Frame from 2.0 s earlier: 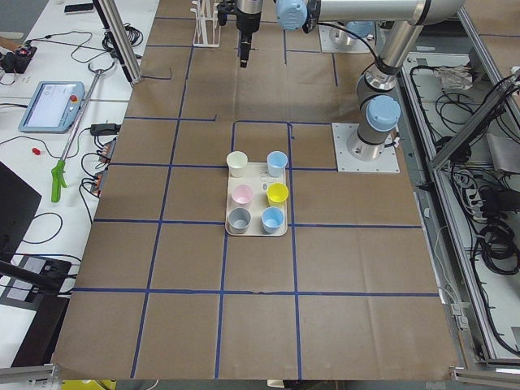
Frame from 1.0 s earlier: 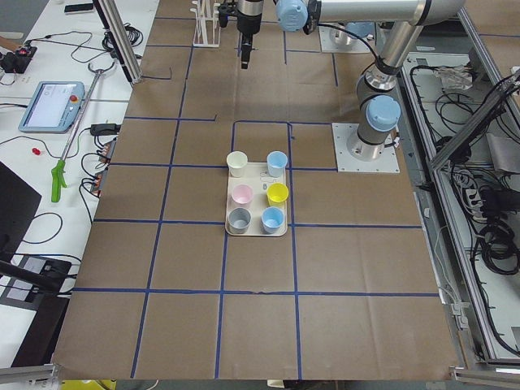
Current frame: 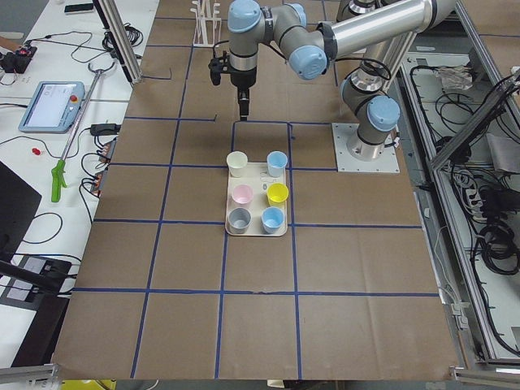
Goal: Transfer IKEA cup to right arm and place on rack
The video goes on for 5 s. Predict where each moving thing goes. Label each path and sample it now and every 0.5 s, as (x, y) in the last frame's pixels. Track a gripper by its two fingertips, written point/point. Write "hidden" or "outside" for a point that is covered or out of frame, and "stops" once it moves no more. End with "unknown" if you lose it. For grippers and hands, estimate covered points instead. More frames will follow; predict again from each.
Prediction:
cream cup: (237, 163) (237, 163) (237, 163) (237, 163) (237, 163) (237, 164) (238, 165) (239, 165) (233, 151) (223, 132) (212, 110)
robot's left gripper: (244, 119)/(243, 101) (245, 131)/(244, 111) (235, 135)/(236, 116) (231, 149)/(232, 131) (237, 160)/(237, 142) (240, 162)/(241, 144) (241, 164)/(241, 151) (240, 161)/(240, 160) (234, 148)/(234, 147) (228, 116)/(228, 115) (220, 102)/(220, 101)
robot's right gripper: outside outside outside outside outside outside outside outside outside outside outside/(216, 8)

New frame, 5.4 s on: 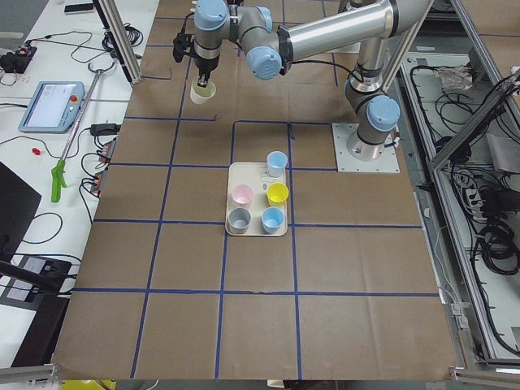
cream cup: (201, 91) (204, 73) (206, 55) (208, 46) (210, 41) (211, 37) stops
robot's left gripper: (204, 84)/(204, 83) (203, 60)/(203, 59) (212, 46)/(213, 46) (214, 44)/(215, 43) (216, 34)/(217, 34) (218, 32)/(219, 32) stops
robot's right gripper: (209, 7)/(225, 20) (207, 7)/(221, 23) (210, 10)/(226, 26) (213, 5)/(225, 24) (215, 7)/(224, 27) (213, 20)/(223, 38) (206, 21)/(217, 40) (205, 22)/(216, 41) (204, 27)/(215, 46) stops

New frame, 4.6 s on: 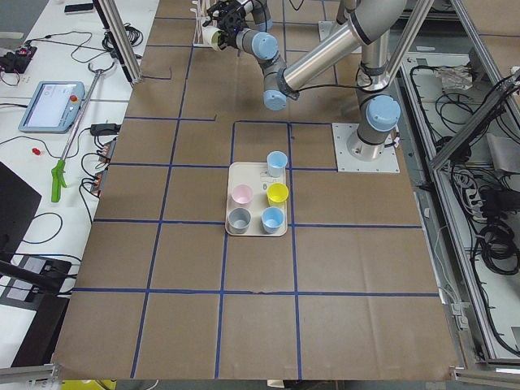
cream cup: (213, 37) (213, 37) (213, 37) (214, 37) (213, 34) (204, 23) (192, 9) hidden hidden hidden (188, 1)
robot's left gripper: (220, 32)/(221, 32) (220, 32)/(221, 32) (220, 32)/(221, 31) (218, 31)/(222, 27) (211, 39)/(226, 23) (198, 57)/(211, 38) (185, 80)/(193, 59) (183, 83)/(186, 63) (210, 73)/(210, 56) (230, 67)/(230, 52) (242, 78)/(242, 62)
robot's right gripper: (205, 29)/(216, 48) (205, 30)/(215, 47) (205, 32)/(214, 46) (206, 32)/(214, 46) (205, 31)/(213, 45) (194, 16)/(199, 29) (186, 3)/(187, 9) outside outside outside outside

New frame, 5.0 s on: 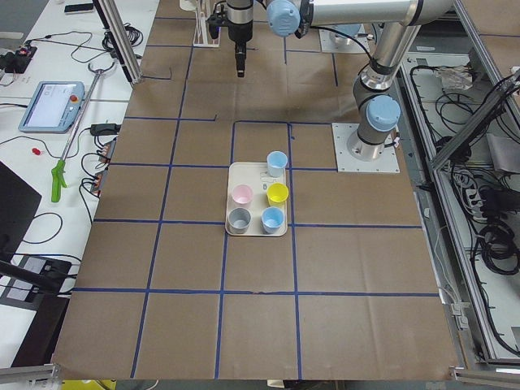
cream cup: (188, 1) (191, 5) (194, 14) stops
light blue cup: (276, 163) (276, 163) (276, 163) (276, 163) (276, 163) (276, 163) (276, 164) (277, 164) (279, 164) (271, 151) (262, 139)
robot's left gripper: (242, 78)/(242, 62) (262, 114)/(260, 95) (277, 131)/(275, 112) (278, 142)/(276, 122) (274, 157)/(272, 138) (279, 161)/(277, 142) (280, 163)/(278, 144) (280, 161)/(278, 150) (279, 156)/(279, 155) (277, 154)/(277, 153) (265, 133)/(265, 132)
robot's right gripper: outside (188, 5)/outside (190, 6)/outside (190, 4)/outside outside outside outside/(190, 9) outside/(192, 15) (190, 5)/(197, 24) stops

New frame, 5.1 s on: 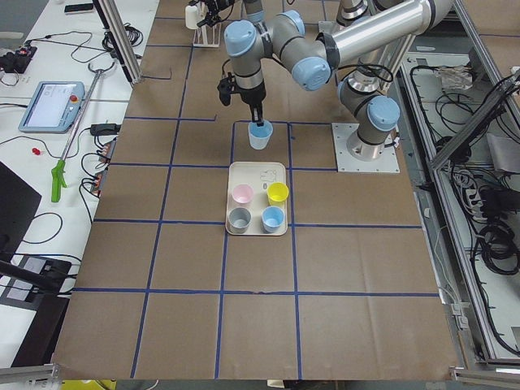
light blue cup: (260, 135) (227, 117) (199, 97) (186, 72) (179, 51) (186, 38) (189, 36) stops
robot's left gripper: (261, 126)/(261, 125) (239, 116)/(239, 115) (199, 86)/(200, 86) (187, 62)/(187, 62) (189, 44)/(190, 44) (196, 34)/(197, 33) (200, 32)/(200, 32) stops
robot's right gripper: (191, 7)/(198, 27) (191, 7)/(198, 26) (192, 8)/(199, 27) (192, 3)/(198, 23) outside/(198, 20) (193, 3)/(199, 24) (192, 9)/(200, 29) (190, 15)/(200, 35) (188, 22)/(199, 41) (184, 19)/(195, 39) (182, 25)/(193, 45)

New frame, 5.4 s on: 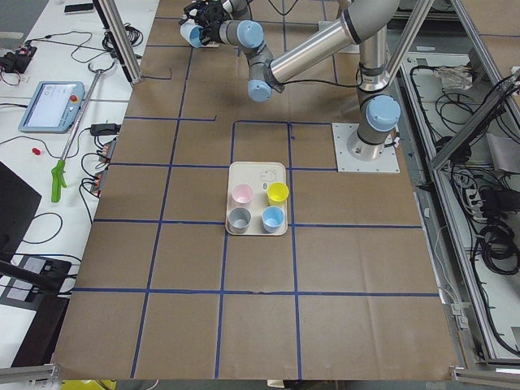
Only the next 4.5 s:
robot's left gripper: (201, 31)/(202, 30) (201, 30)/(202, 30) (197, 34)/(201, 29) (193, 36)/(207, 23) (195, 45)/(208, 29) (197, 66)/(206, 46) (203, 79)/(206, 59) (225, 70)/(225, 53) (237, 64)/(235, 48) (236, 65)/(235, 48)
robot's right gripper: (181, 27)/(192, 47) (181, 29)/(190, 45) (181, 29)/(188, 43) (181, 29)/(188, 43) (180, 25)/(187, 39) (172, 2)/(177, 16) outside outside outside outside

